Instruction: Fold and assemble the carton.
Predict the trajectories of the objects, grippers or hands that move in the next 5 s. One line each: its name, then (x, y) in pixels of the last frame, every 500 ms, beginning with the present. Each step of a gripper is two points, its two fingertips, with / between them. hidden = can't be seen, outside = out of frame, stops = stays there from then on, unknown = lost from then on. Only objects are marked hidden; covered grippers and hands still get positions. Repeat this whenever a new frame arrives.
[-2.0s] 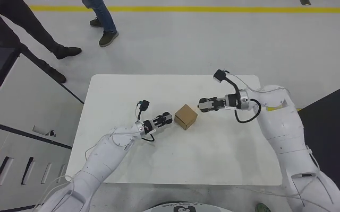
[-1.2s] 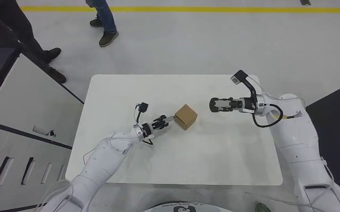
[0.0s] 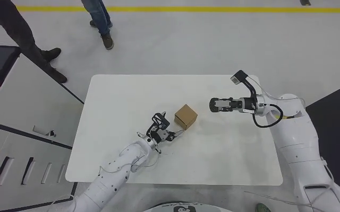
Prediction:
brown cardboard carton: (186, 117) (186, 117) (186, 117) (186, 117) (186, 117) (187, 116) (187, 115) (190, 113) (191, 111) (189, 108) (192, 106)
robot's left gripper: (163, 112)/(184, 132) (169, 113)/(188, 134) (168, 112)/(188, 132) (170, 112)/(190, 131) (172, 111)/(192, 129) (175, 111)/(193, 128) (179, 112)/(191, 123) (182, 108)/(194, 123) (180, 101)/(193, 117) (179, 98)/(191, 124) (183, 91)/(190, 128)
robot's right gripper: (215, 104)/(210, 106) (233, 104)/(225, 105) (239, 106)/(230, 107) stops

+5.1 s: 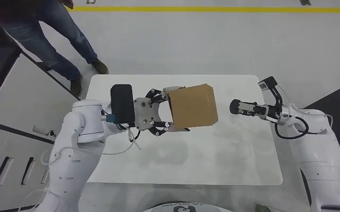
brown cardboard carton: (193, 106) (193, 100) (192, 92) (191, 86) (192, 87) (190, 89) (194, 77) (199, 66) (203, 54) (193, 52) (185, 76)
robot's left gripper: (184, 88)/(190, 127) (185, 81)/(190, 121) (182, 72)/(186, 116) (182, 66)/(187, 110) (184, 66)/(184, 112) (182, 63)/(181, 112) (190, 65)/(189, 111) (204, 61)/(192, 93) (199, 49)/(188, 75) (190, 56)/(179, 69) (177, 65)/(176, 94)

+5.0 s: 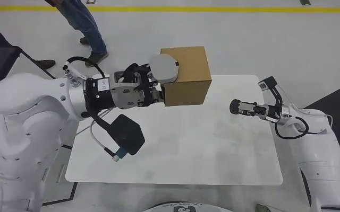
brown cardboard carton: (185, 76) (178, 67) (186, 76) (181, 63) (181, 69) (180, 74) (176, 75) (157, 85) (147, 94) (153, 90) (158, 86)
robot's left gripper: (177, 65)/(176, 94) (167, 53)/(174, 93) (177, 56)/(184, 101) (170, 50)/(178, 82) (171, 64)/(173, 76) (173, 69)/(172, 75) (172, 72)/(165, 77) (163, 87)/(127, 94) (159, 91)/(119, 98) (158, 92)/(116, 97) (169, 88)/(139, 82)

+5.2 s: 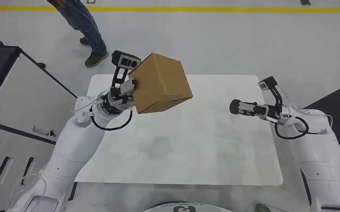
brown cardboard carton: (160, 84) (176, 65) (175, 65) (173, 63) (172, 61) (175, 59) (177, 57) (176, 57) (172, 56) (179, 62) (191, 72)
robot's left gripper: (168, 88)/(137, 83) (179, 80)/(157, 54) (177, 81)/(158, 53) (174, 82)/(154, 51) (176, 83)/(157, 51) (178, 85)/(161, 54) (180, 79)/(168, 55) (180, 80)/(168, 55) (171, 73)/(163, 57) (179, 84)/(162, 54) (189, 95)/(172, 58)

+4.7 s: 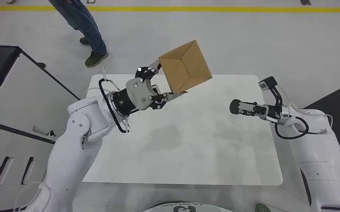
brown cardboard carton: (185, 66) (194, 76) (192, 86) (190, 89) (187, 81) (191, 85) (190, 85) (189, 82) (190, 83) (191, 91) (191, 98)
robot's left gripper: (186, 92)/(169, 58) (191, 97)/(175, 59) (187, 95)/(182, 79) (187, 99)/(189, 96) (178, 72)/(187, 94) (181, 75)/(189, 105) (179, 70)/(187, 107) (178, 62)/(186, 103) (181, 62)/(187, 101) (178, 63)/(186, 100) (181, 80)/(187, 116)

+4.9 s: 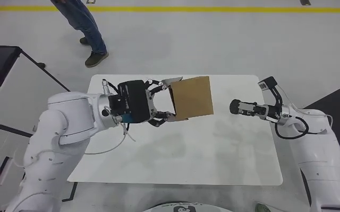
brown cardboard carton: (191, 98) (192, 99) (191, 106) (190, 113) (189, 120) (190, 122) (187, 125) (185, 126) stops
robot's left gripper: (182, 78)/(188, 116) (182, 79)/(188, 117) (183, 90)/(186, 122) (182, 99)/(185, 126) (184, 109)/(185, 132) (186, 112)/(187, 133) (182, 116)/(184, 134) (181, 117)/(183, 134) (180, 118)/(182, 134) (175, 113)/(179, 138) (168, 106)/(172, 132)

